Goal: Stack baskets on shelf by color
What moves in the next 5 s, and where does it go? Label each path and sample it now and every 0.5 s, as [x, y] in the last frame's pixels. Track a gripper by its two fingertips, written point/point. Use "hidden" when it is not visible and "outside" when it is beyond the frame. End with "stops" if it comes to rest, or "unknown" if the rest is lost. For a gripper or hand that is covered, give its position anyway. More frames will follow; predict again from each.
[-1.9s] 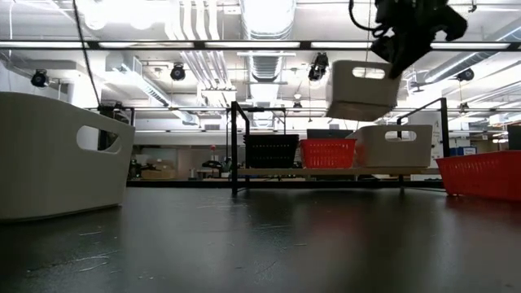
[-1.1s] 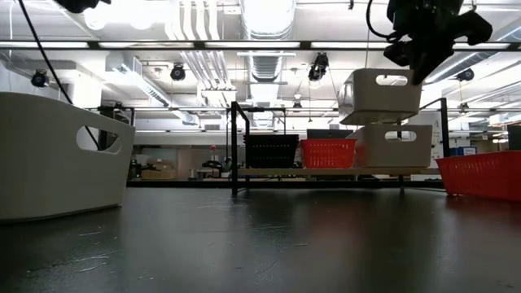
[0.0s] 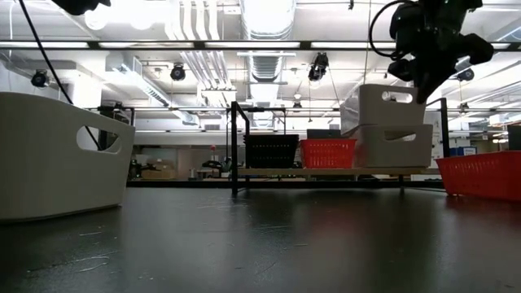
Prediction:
white plastic basket: [383, 112] [387, 108] [389, 114] [389, 116] [389, 116] [389, 116] [390, 124] [392, 137] stops
right gripper: [419, 104]/[421, 101] [422, 98]/[423, 94] [424, 104]/[426, 101] [424, 106]/[425, 103] [423, 107]/[424, 103] [423, 107]/[424, 103] [426, 106]/[420, 105] [422, 106]/[413, 107] [399, 107]/[395, 106] [410, 95]/[406, 93] [432, 88]/[428, 85]

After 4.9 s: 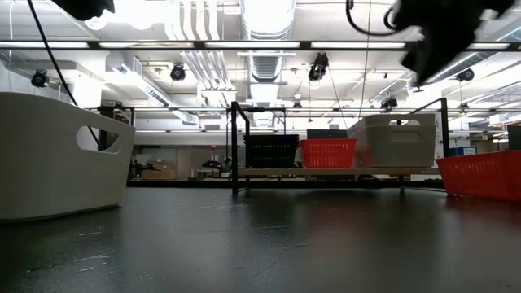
red slotted basket: [490, 175] [490, 175] [490, 175] [490, 175] [490, 175] [487, 161] [472, 134] [411, 94] [339, 77] [325, 124] [327, 135]
right gripper: [419, 85]/[415, 82] [483, 100]/[481, 97] [519, 121]/[519, 118] [519, 148]/[519, 144] [519, 164]/[519, 160] [511, 149]/[509, 145] [485, 124]/[483, 119] [407, 85]/[408, 81] [328, 71]/[330, 68] [317, 121]/[318, 118] [321, 124]/[320, 121]

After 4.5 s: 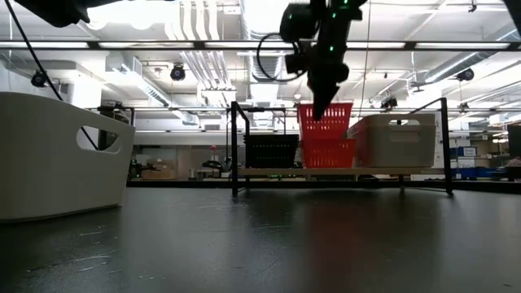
red slotted basket: [325, 124] [327, 135] [330, 145] [331, 150] stops
left gripper: outside outside outside outside outside outside outside outside outside [188, 45]/[194, 44] [125, 81]/[130, 81]
right gripper: [317, 121]/[318, 118] [321, 124]/[320, 121] [325, 127]/[322, 125] [321, 110]/[317, 108] [311, 82]/[308, 77] [312, 69]/[307, 64] [318, 66]/[314, 61] [325, 64]/[320, 59] [329, 66]/[325, 48] [348, 86]/[343, 46] [363, 93]/[352, 51]

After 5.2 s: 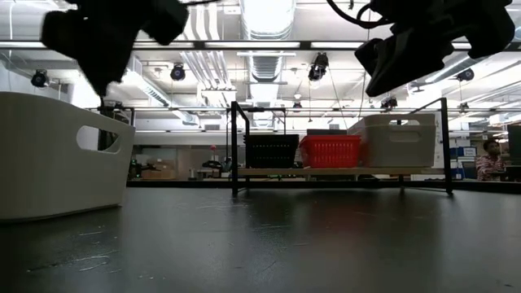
white plastic basket: [55, 156] [55, 156] [55, 156] [80, 160] [160, 164] stops
left gripper: [100, 96]/[105, 96] [106, 115]/[94, 112] [120, 126]/[100, 126] [136, 135]/[132, 134] [180, 144]/[185, 142] [178, 132]/[188, 129] outside outside [286, 11]/[291, 4] [285, 15]/[291, 7] [280, 19]/[285, 10]
right gripper: [370, 96]/[356, 54] [374, 101]/[357, 55] [375, 103]/[358, 57] [375, 103]/[358, 57] [377, 105]/[360, 59] [379, 108]/[362, 65] [426, 97]/[392, 74] outside outside outside outside

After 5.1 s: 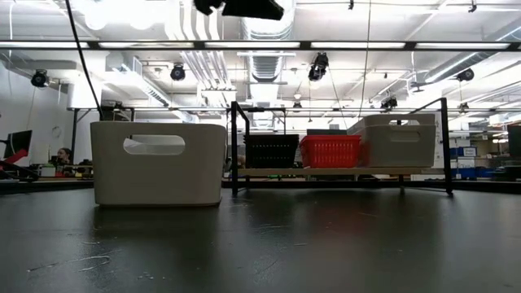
red slotted basket: hidden [498, 119] [359, 55] [317, 63] [323, 101] [325, 124] [324, 126] [326, 133] [329, 146] stops
left gripper: [279, 20]/[283, 11] [248, 11]/[252, 5] [223, 7]/[227, 2] [221, 7]/[225, 2] [220, 6]/[224, 2] [220, 5]/[224, 1] [220, 4]/[224, 1] outside outside outside [271, 23]/[277, 15]
right gripper: outside [519, 80]/[519, 75] [361, 28]/[363, 24] [314, 46]/[317, 43] [320, 93]/[322, 90] [323, 117]/[325, 114] [324, 120]/[325, 116] [332, 109]/[332, 107] [346, 91]/[344, 89] [368, 36]/[340, 33] [390, 72]/[369, 56]

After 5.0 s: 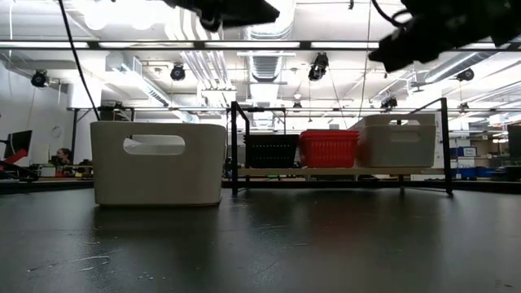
white plastic basket: [158, 164] [158, 164] [158, 164] [158, 164] [158, 164] [182, 163] [223, 162] [234, 162] stops
left gripper: [274, 21]/[279, 13] [242, 55]/[248, 42] [223, 82]/[229, 76] [191, 105]/[205, 106] [158, 132]/[178, 135] [193, 127]/[207, 125] [266, 99]/[272, 93] [289, 114]/[297, 108] [294, 101]/[300, 96] outside outside
right gripper: [389, 71]/[368, 56] [398, 82]/[379, 60] [399, 82]/[380, 60] [399, 84]/[381, 62] [399, 85]/[381, 63] [399, 86]/[381, 64] [400, 88]/[382, 67] [400, 88]/[382, 67] [397, 88]/[378, 66] [368, 74]/[354, 59] [339, 59]/[330, 51]

